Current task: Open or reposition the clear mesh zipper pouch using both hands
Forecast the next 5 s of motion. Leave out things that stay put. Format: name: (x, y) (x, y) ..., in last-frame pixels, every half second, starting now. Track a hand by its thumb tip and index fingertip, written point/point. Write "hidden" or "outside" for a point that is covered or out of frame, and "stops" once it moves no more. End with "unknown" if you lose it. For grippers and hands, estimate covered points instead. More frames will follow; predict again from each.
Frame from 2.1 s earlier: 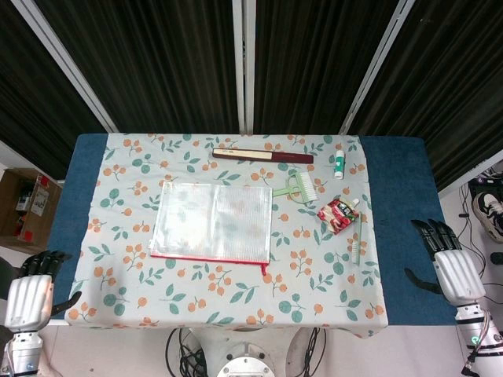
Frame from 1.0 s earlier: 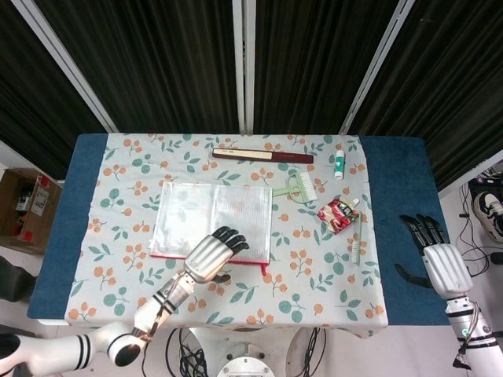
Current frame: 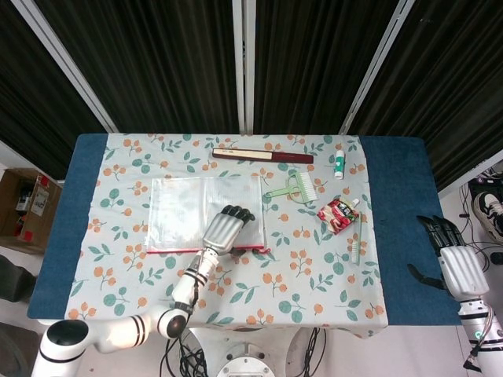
clear mesh zipper pouch: (205, 214) (191, 203) (188, 201) (188, 201) (188, 201) (188, 201) (188, 201) (185, 203) (183, 205) stops
left robot hand: (244, 251)/(254, 219) (234, 243)/(239, 216) (243, 243)/(247, 229) (247, 243)/(250, 234) (248, 243)/(250, 236) (249, 242)/(250, 236) (242, 240)/(243, 235) (229, 240)/(228, 236) (218, 242)/(216, 238) (209, 242)/(206, 238) (204, 240)/(201, 237)
right robot hand: (408, 264)/(417, 217) (405, 265)/(413, 217) (406, 265)/(415, 218) (409, 265)/(418, 218) (411, 265)/(421, 218) (412, 265)/(423, 218) (405, 262)/(413, 215) (371, 255)/(367, 207) (306, 247)/(291, 212) (245, 241)/(229, 223) (224, 237)/(214, 226)

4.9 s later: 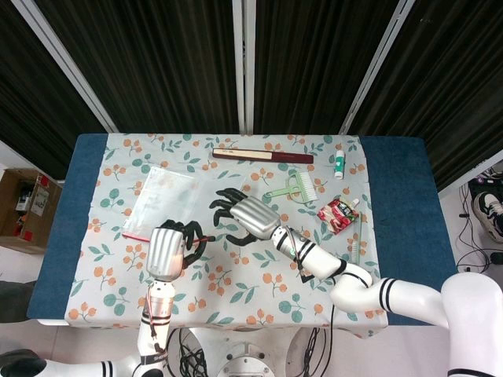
clear mesh zipper pouch: (179, 207) (179, 207) (178, 207) (182, 208) (194, 205) (206, 203) (221, 205) (241, 211) (251, 214) (245, 225) (240, 241)
left robot hand: (204, 240)/(201, 237) (201, 240)/(198, 236) (196, 240)/(193, 236) (188, 243)/(186, 237) (192, 242)/(189, 239) (193, 245)/(190, 241) (193, 248)/(190, 245) (189, 244)/(186, 240) (181, 240)/(177, 238) (172, 237)/(169, 233) (141, 229)/(127, 190)
right robot hand: (226, 236)/(216, 225) (214, 240)/(207, 232) (205, 235)/(203, 232) (204, 228)/(201, 224) (207, 221)/(205, 217) (213, 216)/(211, 212) (228, 218)/(226, 214) (245, 223)/(243, 220) (260, 220)/(257, 216) (259, 235)/(256, 231) (263, 273)/(260, 269)

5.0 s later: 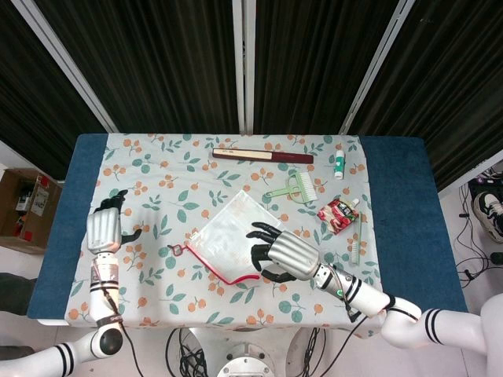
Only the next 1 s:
clear mesh zipper pouch: (240, 241) (250, 244) (256, 254)
left robot hand: (141, 229)/(127, 190) (121, 232)/(102, 191) (94, 250)/(79, 210)
right robot hand: (263, 273)/(260, 269) (296, 263)/(284, 249) (346, 251)/(340, 214)

